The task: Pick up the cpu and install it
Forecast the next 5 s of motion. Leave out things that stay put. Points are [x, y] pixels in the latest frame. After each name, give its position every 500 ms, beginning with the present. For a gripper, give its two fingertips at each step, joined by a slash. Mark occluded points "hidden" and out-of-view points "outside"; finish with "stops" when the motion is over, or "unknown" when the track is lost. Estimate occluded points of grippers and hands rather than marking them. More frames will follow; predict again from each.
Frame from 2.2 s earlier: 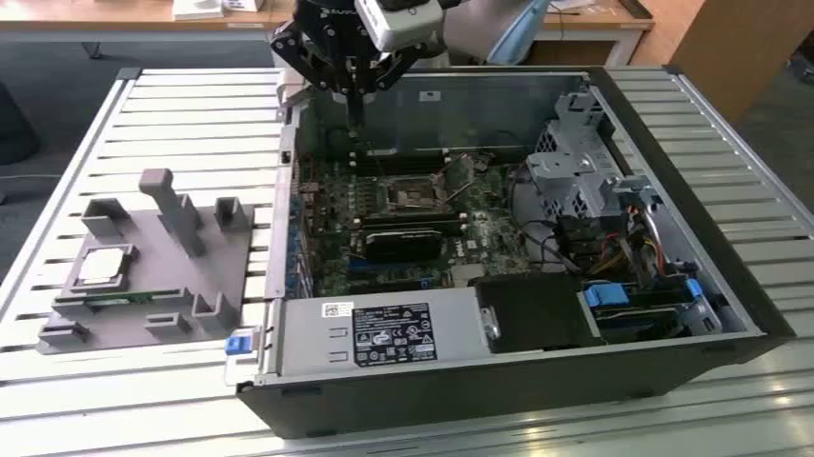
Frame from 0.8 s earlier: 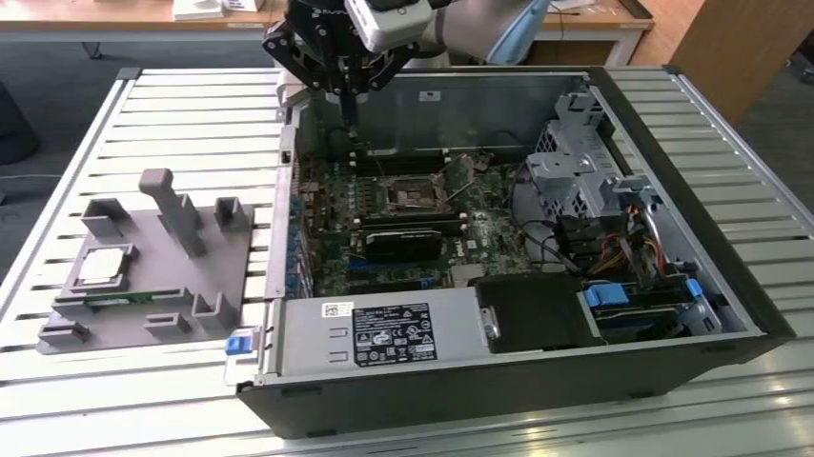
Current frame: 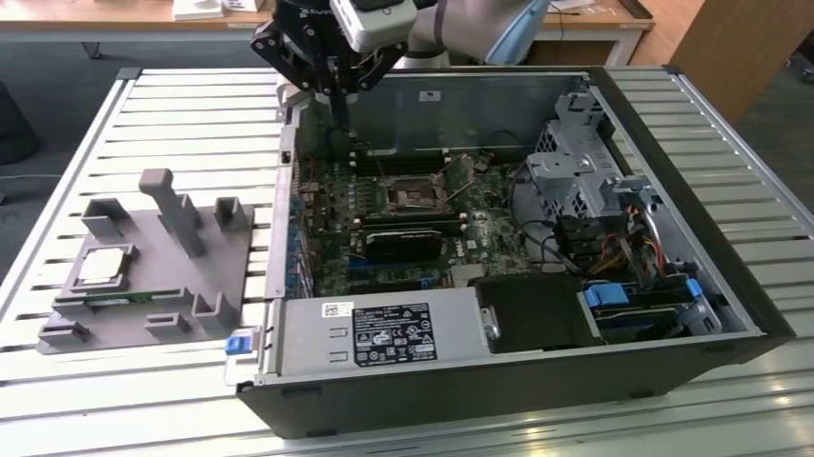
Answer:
gripper: [345, 150]/[344, 150] [339, 150]/[339, 150] [335, 151]/[334, 151] [330, 151]/[330, 151] [326, 151]/[326, 151] [322, 152]/[322, 152] [319, 152]/[318, 152] [315, 152]/[314, 152] [311, 152]/[311, 152] [308, 153]/[307, 153] [304, 153]/[303, 153]

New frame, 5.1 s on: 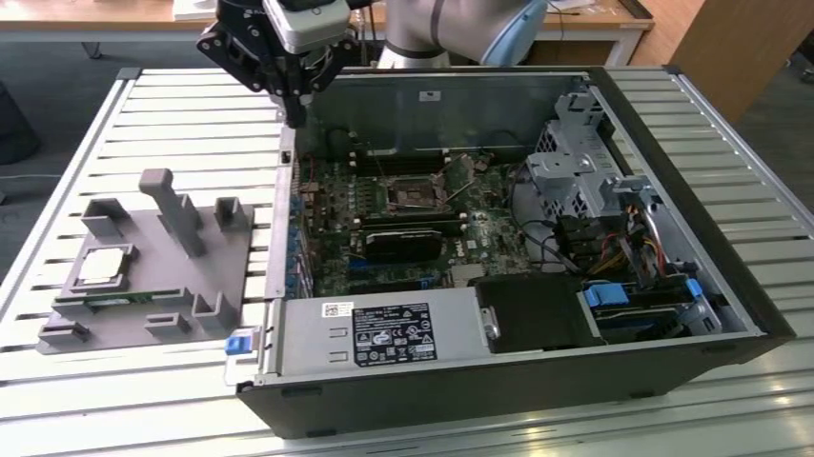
gripper: [303, 153]/[302, 153] [299, 153]/[298, 153] [294, 154]/[294, 154] [290, 154]/[289, 154] [286, 154]/[285, 154] [281, 155]/[281, 155] [277, 155]/[276, 155] [273, 155]/[272, 155] [269, 156]/[268, 156] [264, 156]/[264, 156] [260, 156]/[259, 156]

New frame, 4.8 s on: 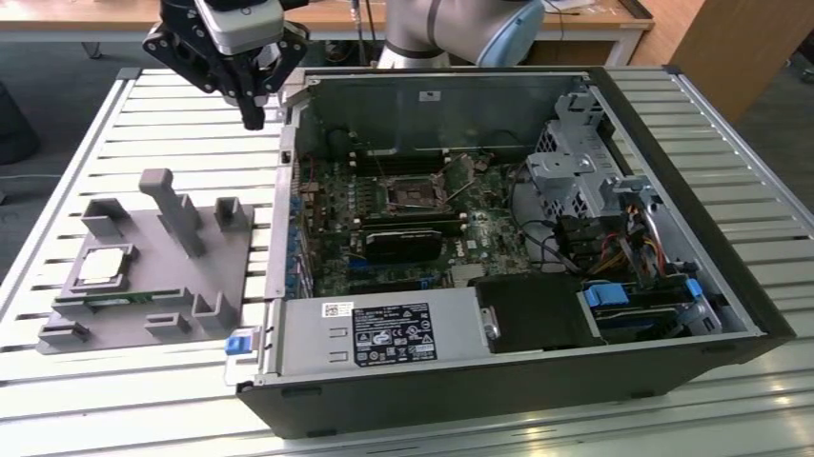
gripper: [262, 156]/[261, 156] [257, 157]/[257, 157] [253, 157]/[252, 157] [247, 157]/[246, 157] [241, 158]/[240, 158] [235, 158]/[234, 158] [229, 159]/[228, 159] [223, 159]/[223, 159] [218, 159]/[218, 159] [213, 160]/[213, 160] [208, 160]/[207, 160]

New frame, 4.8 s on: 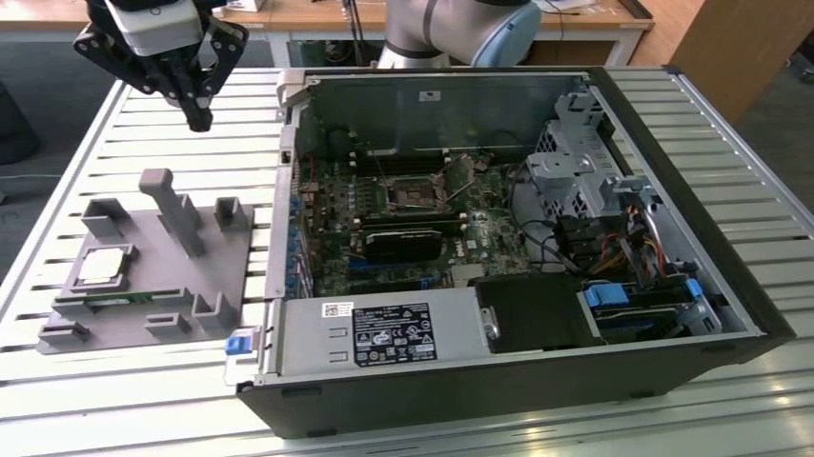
gripper: [210, 160]/[209, 160] [205, 160]/[204, 160] [199, 161]/[199, 161] [194, 161]/[193, 161] [189, 162]/[188, 162] [184, 162]/[183, 162] [179, 162]/[178, 162] [174, 163]/[173, 163] [166, 163]/[165, 163] [157, 164]/[156, 164] [150, 165]/[150, 165]

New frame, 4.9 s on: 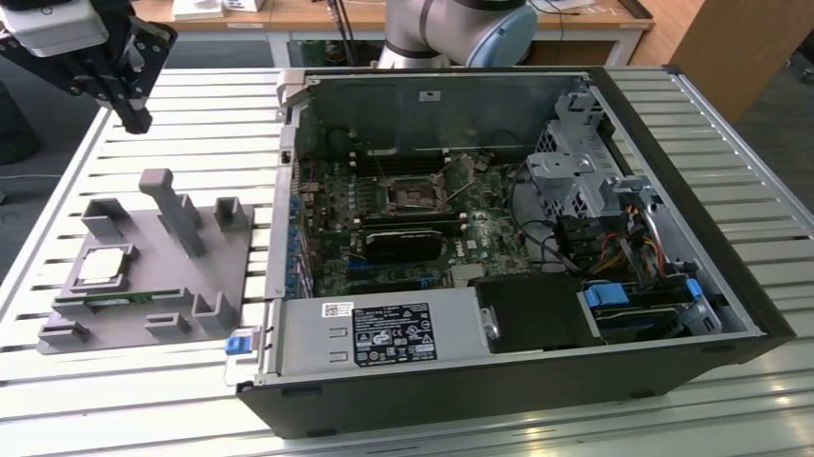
gripper: [152, 164]/[151, 164] [145, 165]/[144, 165] [138, 165]/[137, 166] [131, 166]/[131, 166] [125, 167]/[124, 167] [119, 167]/[118, 167] [113, 167]/[112, 167] [106, 168]/[105, 168] [99, 168]/[99, 168] [93, 169]/[93, 169] [87, 169]/[86, 169]

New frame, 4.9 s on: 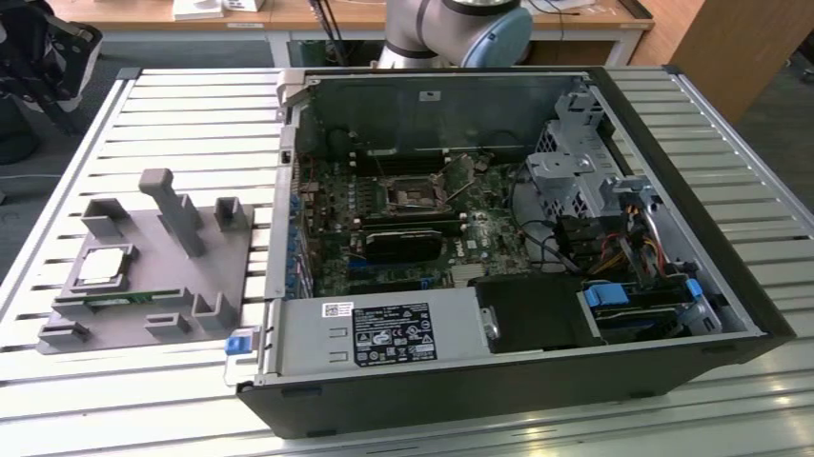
gripper: [88, 169]/[88, 169] [82, 170]/[81, 170] [75, 170]/[75, 170] [66, 171]/[66, 171] [54, 172]/[53, 172] [39, 173]/[38, 173] [21, 175]/[20, 175] [4, 176]/[3, 176] outside outside outside

